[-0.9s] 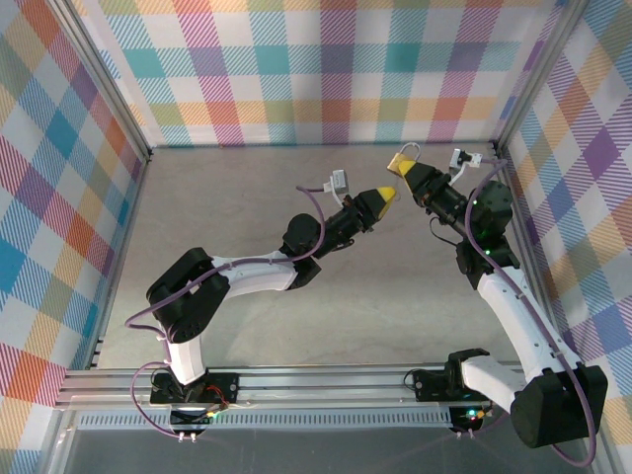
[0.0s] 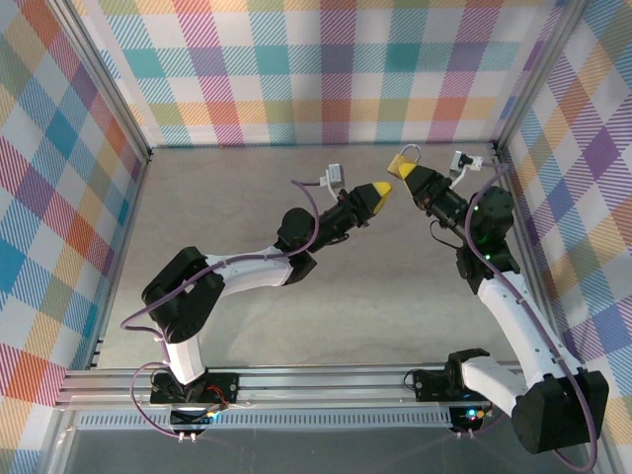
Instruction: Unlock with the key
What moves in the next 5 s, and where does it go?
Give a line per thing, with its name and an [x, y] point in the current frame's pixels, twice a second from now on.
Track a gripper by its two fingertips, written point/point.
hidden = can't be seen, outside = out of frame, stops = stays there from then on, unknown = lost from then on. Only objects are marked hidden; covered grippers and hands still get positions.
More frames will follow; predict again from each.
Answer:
brass padlock with key: [403, 163] [403, 170] [404, 177] [394, 200] [383, 215] [380, 219] [379, 220] [379, 226] [377, 232] [368, 241] [352, 259]
robot's left gripper: [390, 186]/[390, 186] [391, 182]/[391, 182] [395, 192]/[395, 192] [375, 205]/[386, 207] [351, 180]/[363, 177] [368, 199]/[376, 197] [377, 208]/[380, 207] [378, 210]/[378, 210] [368, 220]/[369, 220] [363, 226]/[363, 226] [350, 245]/[350, 245]
robot's right gripper: [401, 168]/[401, 170] [400, 173]/[401, 175] [400, 181]/[401, 183] [391, 201]/[392, 204] [379, 222]/[382, 223] [378, 226]/[380, 226] [377, 226]/[380, 226] [377, 230]/[380, 231] [378, 228]/[399, 233] [389, 232]/[416, 243] [389, 245]/[417, 256]

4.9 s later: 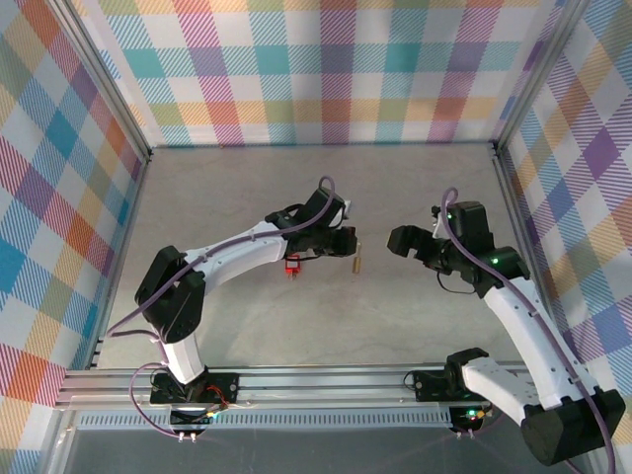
brass padlock with key: [357, 260] [333, 257] [327, 259] [336, 268] [343, 275] [343, 275] [343, 275] [341, 259] [339, 247] [337, 242] [337, 242]
robot's left gripper: [354, 247]/[354, 247] [334, 245]/[334, 245] [332, 249]/[332, 249] [336, 253]/[343, 257] [336, 247]/[363, 254] [291, 251]/[318, 248] [247, 225]/[281, 220] [225, 231]/[262, 225] [218, 239]/[257, 233] [218, 239]/[257, 233] [211, 245]/[248, 234]
robot's right gripper: [392, 241]/[421, 252] [382, 255]/[408, 268] [386, 255]/[412, 267] [393, 256]/[419, 269] [397, 261]/[421, 274] [363, 281]/[380, 288] [361, 272]/[371, 274] [365, 261]/[367, 261] [349, 228]/[350, 228] [339, 231]/[355, 226] [408, 195]/[446, 200]

